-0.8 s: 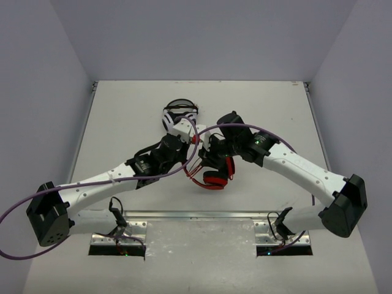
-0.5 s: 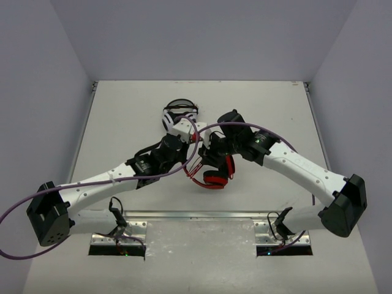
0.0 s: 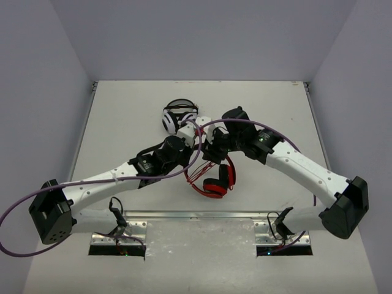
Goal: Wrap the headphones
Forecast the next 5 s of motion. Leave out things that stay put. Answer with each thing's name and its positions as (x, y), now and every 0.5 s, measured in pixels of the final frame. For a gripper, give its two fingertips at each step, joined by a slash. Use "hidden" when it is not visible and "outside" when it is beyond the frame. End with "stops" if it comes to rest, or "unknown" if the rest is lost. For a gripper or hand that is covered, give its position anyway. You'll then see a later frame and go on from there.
red headphones with cable: (210, 171) (206, 165) (201, 161) (191, 134) (158, 111) (128, 106) (123, 111) (125, 115) stops
robot's left gripper: (191, 149)/(192, 150) (186, 147)/(187, 147) (181, 145)/(182, 145) (176, 124)/(177, 124) (125, 103)/(125, 102) (106, 120)/(107, 119) (113, 130)/(113, 129) (121, 137)/(122, 126) (114, 142)/(118, 123) (100, 137)/(121, 123) (85, 149)/(108, 137)
robot's right gripper: (203, 157)/(206, 148) (206, 155)/(211, 139) (217, 161)/(229, 138) (225, 155)/(242, 136) (231, 160)/(248, 140) (227, 166)/(242, 146) (224, 168)/(238, 148) (223, 169)/(237, 150) (225, 165)/(241, 147) (250, 157)/(273, 150) (251, 168)/(274, 162)

